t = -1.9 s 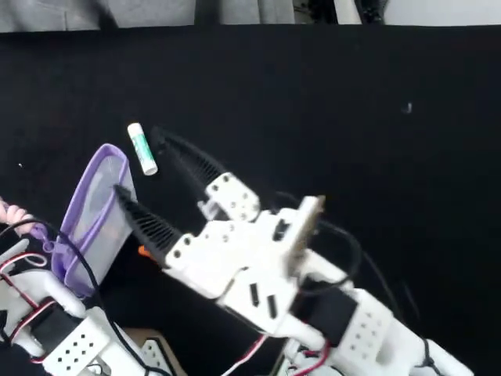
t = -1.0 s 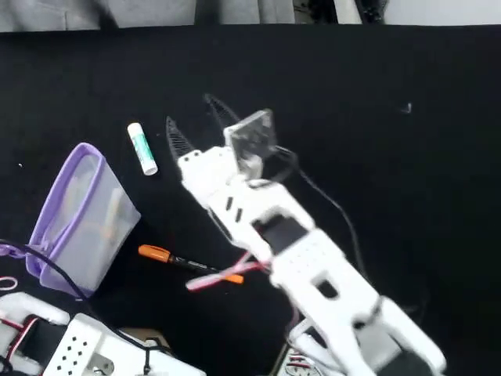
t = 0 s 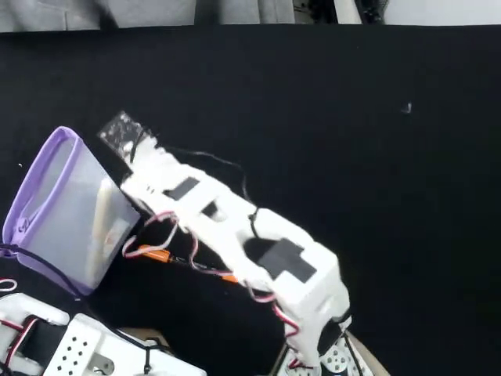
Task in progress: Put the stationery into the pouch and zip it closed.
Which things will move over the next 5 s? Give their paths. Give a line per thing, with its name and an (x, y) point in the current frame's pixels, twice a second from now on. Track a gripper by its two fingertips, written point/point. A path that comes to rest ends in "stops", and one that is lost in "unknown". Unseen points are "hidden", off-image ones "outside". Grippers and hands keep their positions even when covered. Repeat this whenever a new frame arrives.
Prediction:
green and white glue stick: hidden hidden hidden (137, 140) (151, 81) (157, 58) (149, 90) (113, 122) (58, 157) (35, 176) (47, 161)
translucent purple zipper pouch: (68, 209) (68, 209) (68, 209) (69, 209) (74, 211) (78, 211) (78, 211) (78, 211) (78, 211) (78, 210) (78, 207)
right gripper: (137, 174)/(162, 152) (138, 171)/(160, 153) (139, 168)/(158, 154) (143, 155)/(156, 146) (156, 103)/(171, 95) (159, 85)/(176, 73) (146, 119)/(169, 96) (109, 148)/(131, 120) (55, 177)/(72, 149) (31, 194)/(47, 165) (42, 181)/(61, 151)

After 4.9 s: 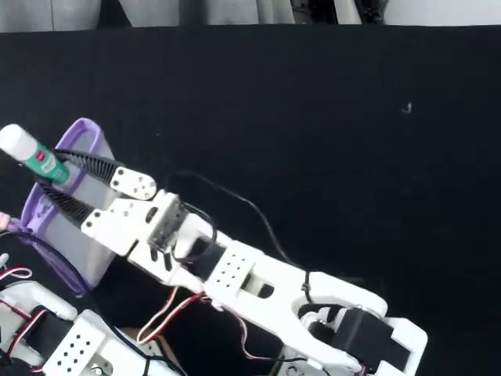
green and white glue stick: (41, 158) (70, 174) (92, 246) stops
orange and black marker: hidden hidden (191, 264) (191, 264) (191, 264) (191, 264) (191, 264) hidden (189, 269) (197, 254) (199, 198)
right gripper: (37, 179)/(54, 151) (63, 191)/(88, 150) (65, 189)/(93, 140) (185, 186)/(223, 137) (188, 243)/(214, 196) (191, 288)/(206, 244) (190, 282)/(203, 243) (195, 280)/(205, 250) (199, 277)/(204, 263) (203, 261)/(208, 250) (211, 210)/(217, 198)

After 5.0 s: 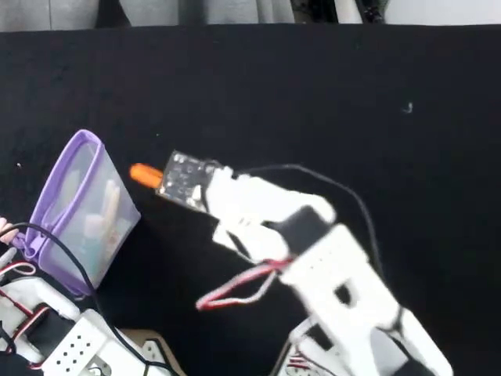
green and white glue stick: (93, 244) (99, 240) (102, 239) stops
orange and black marker: (199, 198) (182, 96) (168, 86) (113, 128) (87, 153) (99, 170) (108, 183) (108, 179) (107, 174) stops
translucent purple zipper pouch: (82, 212) (93, 211) (98, 210) stops
right gripper: (211, 210)/(217, 198) (183, 130)/(197, 119) (147, 131)/(165, 118) (97, 164)/(113, 150) (81, 168)/(97, 151) (91, 163)/(110, 140) (97, 159)/(119, 132) (85, 164)/(108, 136) (73, 169)/(97, 139) (78, 155)/(102, 126) (80, 143)/(103, 117)

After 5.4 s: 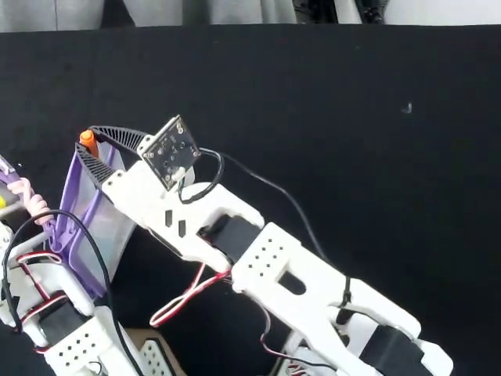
green and white glue stick: (103, 240) (103, 240) (103, 240) hidden (103, 240) (101, 240) (98, 240) (102, 243) (126, 242) (152, 232) hidden
orange and black marker: (98, 179) (93, 178) (90, 193) hidden (108, 215) (108, 215) (107, 214) (114, 219) (138, 224) (168, 218) hidden
translucent purple zipper pouch: (95, 214) (96, 212) (102, 208) (105, 208) (99, 214) (98, 213) (96, 212) (103, 213) (132, 211) (160, 206) (179, 219)
left gripper: outside outside outside outside outside outside outside outside outside (79, 19)/(94, 21) (103, 24)/(118, 28)
right gripper: (77, 143)/(90, 128) (86, 139)/(101, 127) (82, 154)/(110, 135) (92, 141)/(132, 112) (145, 140)/(178, 109) (175, 166)/(204, 132) (142, 208)/(164, 170) (125, 232)/(143, 193) (146, 227)/(167, 187) (181, 202)/(210, 166) (187, 156)/(217, 127)

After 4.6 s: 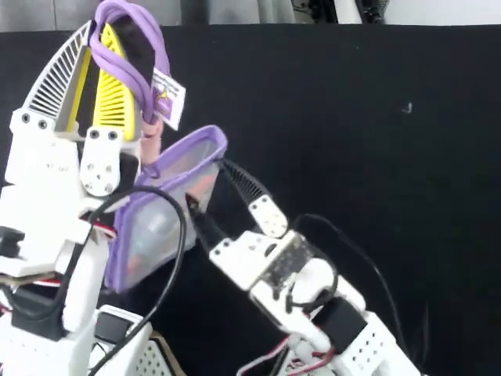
green and white glue stick: (155, 231) hidden hidden hidden hidden (202, 222) (206, 226) (209, 229) (205, 232) (218, 241) (173, 216)
orange and black marker: (172, 217) hidden hidden (175, 219) (176, 220) (192, 214) (199, 215) (201, 218) (198, 221) (211, 221) (148, 207)
translucent purple zipper pouch: (162, 207) (183, 222) (178, 223) (173, 225) (174, 226) (200, 205) (207, 202) (208, 205) (201, 210) (211, 212) (141, 198)
left gripper: (91, 21)/(106, 23) (106, 25)/(121, 29) (111, 26)/(126, 30) (118, 27)/(133, 31) (128, 27)/(142, 31) (126, 26)/(141, 29) (125, 26)/(140, 29) (125, 26)/(140, 29) (124, 25)/(139, 28) (71, 22)/(85, 22) outside
right gripper: (186, 194)/(216, 159) (187, 146)/(217, 119) (201, 186)/(230, 145) (195, 234)/(220, 183) (167, 260)/(190, 211) (221, 203)/(252, 172) (234, 208)/(266, 175) (233, 223)/(264, 184) (220, 217)/(240, 198) (240, 214)/(258, 203) (253, 214)/(261, 206)

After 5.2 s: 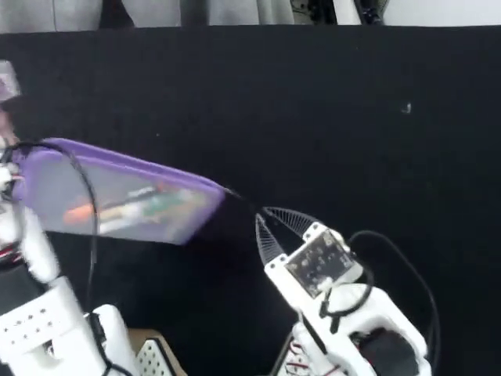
green and white glue stick: (154, 206) (133, 176) (142, 176) (150, 169) hidden (231, 188) hidden hidden hidden hidden hidden
orange and black marker: (123, 202) (128, 183) (136, 173) (155, 168) (194, 171) (222, 181) (223, 193) (224, 190) hidden hidden hidden
translucent purple zipper pouch: (114, 192) (110, 175) (135, 168) (156, 161) (196, 163) (232, 179) (235, 189) (235, 187) (236, 187) (238, 188) (241, 190)
left gripper: outside outside (31, 17)/(37, 18) (111, 23)/(124, 26) (168, 38)/(181, 43) (168, 38)/(179, 43) (149, 31)/(160, 36) (144, 30)/(156, 34) (125, 35)/(136, 38) (95, 43)/(107, 46) (65, 52)/(77, 53)
right gripper: (258, 214)/(263, 208) (244, 220)/(262, 198) (227, 211)/(263, 168) (205, 188)/(241, 146) (221, 181)/(259, 141) (264, 184)/(307, 149) (278, 212)/(311, 172) (277, 184)/(284, 156) (277, 178)/(274, 158) (277, 187)/(275, 172) (278, 195)/(277, 186)

